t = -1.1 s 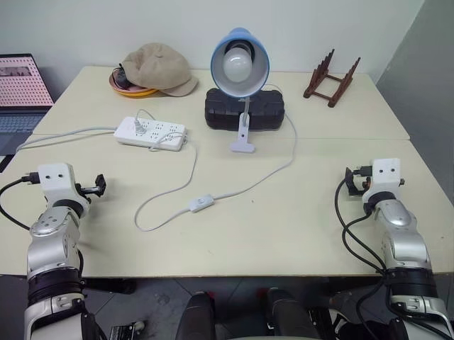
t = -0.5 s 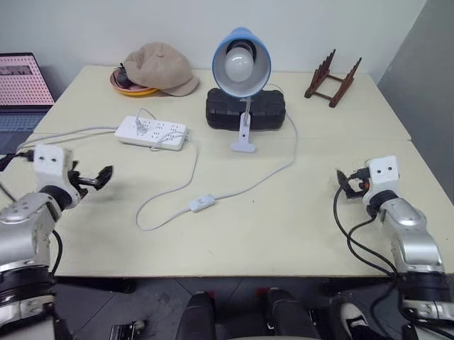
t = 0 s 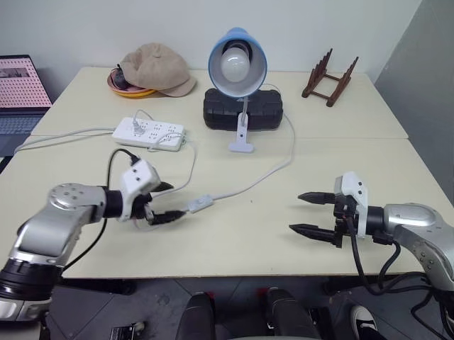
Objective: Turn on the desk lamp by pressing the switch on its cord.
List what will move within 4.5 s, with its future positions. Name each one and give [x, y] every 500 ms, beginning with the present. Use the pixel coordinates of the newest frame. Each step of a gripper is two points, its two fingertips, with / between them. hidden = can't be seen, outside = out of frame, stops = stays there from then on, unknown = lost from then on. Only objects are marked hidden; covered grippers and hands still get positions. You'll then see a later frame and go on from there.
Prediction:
white inline cord switch: [201, 203] [201, 203] [213, 193] [242, 181] [255, 178] [255, 178] [255, 179] [249, 183] [244, 187] [243, 190]
left gripper: [186, 212]/[174, 187] [197, 216]/[191, 196] [211, 204]/[205, 191] [242, 193]/[236, 183] [256, 190]/[248, 181] [256, 191]/[248, 181] [257, 191]/[248, 182] [249, 195]/[241, 184] [226, 195]/[218, 179] [196, 193]/[186, 168]
right gripper: [289, 226]/[297, 197] [282, 235]/[294, 206] [280, 220]/[295, 200] [260, 191]/[275, 190] [241, 171]/[251, 182] [247, 174]/[253, 182] [247, 179]/[253, 183] [265, 190]/[280, 184] [280, 201]/[300, 184] [287, 208]/[303, 181]

